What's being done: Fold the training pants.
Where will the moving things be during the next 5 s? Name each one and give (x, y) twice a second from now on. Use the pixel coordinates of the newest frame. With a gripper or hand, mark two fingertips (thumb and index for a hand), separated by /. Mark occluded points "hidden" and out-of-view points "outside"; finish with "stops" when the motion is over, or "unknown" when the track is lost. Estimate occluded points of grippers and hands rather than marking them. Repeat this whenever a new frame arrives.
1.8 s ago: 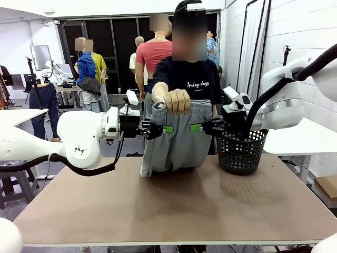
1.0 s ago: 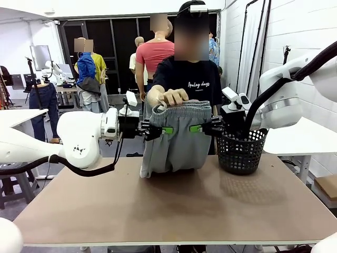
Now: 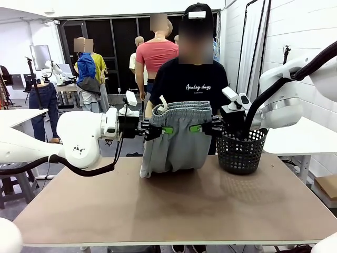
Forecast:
hand on the left: (153, 139)/(151, 147) (151, 146)/(148, 154) (150, 151)/(147, 159) (150, 154)/(147, 162) (151, 153)/(150, 161) (152, 152)/(151, 159) (155, 136)/(157, 143) (157, 106)/(159, 113) (158, 101)/(155, 112) (159, 101)/(158, 111) (161, 102)/(162, 109)
hand on the right: outside (212, 140)/(214, 148) (209, 143)/(210, 151) outside outside outside outside outside outside (186, 100)/(189, 106) (193, 101)/(192, 108)

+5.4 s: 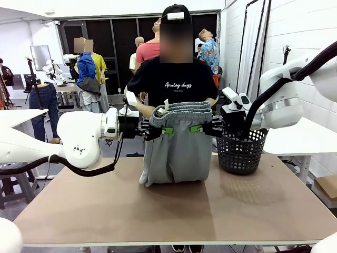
hand on the left: (166, 111)/(168, 117) (168, 104)/(171, 109) (169, 97)/(173, 100) (167, 92)/(171, 97) (166, 92)/(171, 97) (163, 93)/(167, 98) (158, 93)/(162, 100) (158, 98)/(158, 106) (158, 101)/(156, 109) (180, 98)/(173, 104) (187, 104)/(183, 111)
hand on the right: (193, 108)/(190, 113) (195, 103)/(192, 107) (198, 98)/(195, 101) (201, 93)/(196, 96) (201, 92)/(196, 98) (202, 93)/(197, 100) (201, 95)/(200, 103) (194, 102)/(200, 113) (191, 107)/(198, 117) (192, 107)/(192, 117) (192, 108)/(189, 117)

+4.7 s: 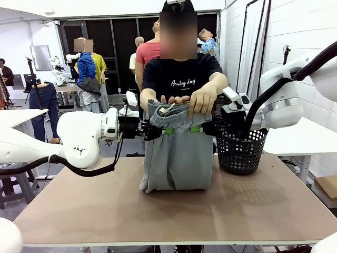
hand on the left: (189, 98)/(179, 102) (186, 109)/(186, 117) (185, 109)/(185, 117) stops
robot's left gripper: (173, 131)/(172, 130) (173, 131)/(173, 131) (173, 131)/(172, 131) (172, 131)/(172, 130) (172, 131)/(172, 130) (172, 131)/(172, 130) (172, 131)/(172, 130) (172, 134)/(171, 128) (170, 137)/(167, 125) (169, 136)/(166, 125) (162, 139)/(158, 126)
robot's right gripper: (190, 128)/(190, 129) (190, 128)/(190, 128) (190, 128)/(190, 128) (190, 128)/(190, 128) (190, 128)/(190, 129) (190, 128)/(190, 129) (190, 128)/(190, 129) (190, 124)/(193, 132) (191, 122)/(197, 133) (193, 121)/(199, 132) (200, 120)/(204, 132)

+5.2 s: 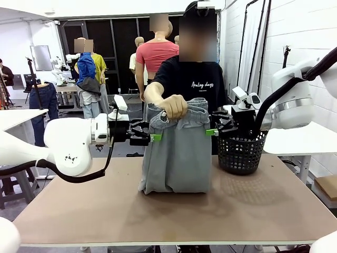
hand on the left: (184, 108)/(184, 116) (185, 108)/(185, 116) (187, 108)/(187, 116) (189, 108)/(188, 115) (190, 107)/(190, 115) (192, 106)/(191, 114) (192, 107)/(191, 115) (192, 108)/(191, 116) (191, 108)/(190, 116) stops
robot's left gripper: (161, 137)/(156, 125) (158, 136)/(152, 123) (155, 133)/(149, 120) (152, 132)/(145, 119) (156, 136)/(151, 123) (157, 138)/(152, 125) (159, 139)/(155, 126) (162, 137)/(158, 124) (170, 136)/(165, 124) (173, 134)/(166, 122) (176, 134)/(170, 124)
robot's right gripper: (201, 121)/(205, 132) (204, 120)/(206, 131) (203, 121)/(204, 132) (201, 123)/(203, 133) (200, 125)/(205, 135) (201, 128)/(207, 138) (197, 126)/(202, 136) (194, 125)/(198, 135) (191, 122)/(195, 132) (187, 122)/(189, 132) (187, 121)/(189, 130)

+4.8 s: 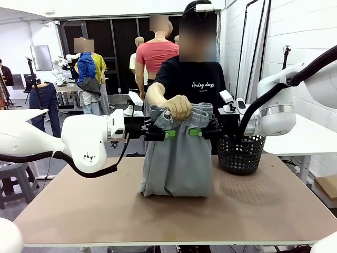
hand on the left: (189, 109)/(188, 116) (188, 108)/(187, 116) (187, 108)/(187, 116) (186, 109)/(186, 117) (191, 105)/(188, 112) (186, 102)/(180, 105) (156, 108)/(156, 113) (173, 136)/(173, 144) (177, 138)/(179, 146) (174, 139)/(176, 147) (164, 143)/(163, 151)
robot's left gripper: (175, 134)/(168, 123) (176, 131)/(172, 125) (175, 129)/(174, 127) stops

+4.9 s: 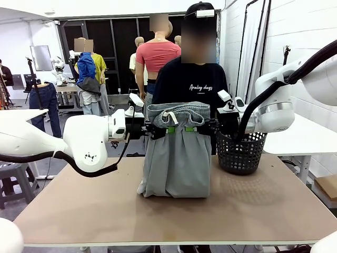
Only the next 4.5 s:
grey training pants: (176, 151) (176, 151) (176, 151) (176, 151) (175, 146) (172, 138) (172, 135) (173, 131) (172, 121) (169, 137)
black perforated basket: (241, 149) (241, 149) (240, 148) (226, 137) (243, 120) (260, 113) (265, 115) (270, 116) stops
hand on the left: (166, 142)/(166, 150) (156, 147)/(153, 155) (153, 152)/(151, 161) (171, 152)/(171, 161) (198, 152)/(199, 160) (240, 134)/(239, 141) (254, 116)/(258, 122) (264, 107)/(274, 111) (256, 110)/(265, 115) (223, 153)/(222, 160)
hand on the right: outside (220, 129)/(224, 135) (221, 126)/(225, 132) (215, 113)/(219, 117) outside outside outside (253, 103)/(260, 106) (245, 106)/(246, 110) outside
robot's left gripper: (174, 130)/(174, 129) (174, 130)/(174, 129) (174, 130)/(174, 129) (174, 130)/(174, 129) (172, 124)/(171, 123) (168, 111)/(167, 110) (169, 113)/(168, 112) (168, 103)/(168, 102) (166, 92)/(165, 91) (164, 113)/(164, 112)
robot's right gripper: (185, 127)/(185, 128) (185, 127)/(185, 128) (185, 127)/(185, 128) (185, 127)/(185, 128) (183, 118)/(183, 119) (179, 106)/(179, 107) (179, 107)/(179, 108) (179, 97)/(178, 98) (175, 84)/(175, 86) (174, 111)/(174, 113)

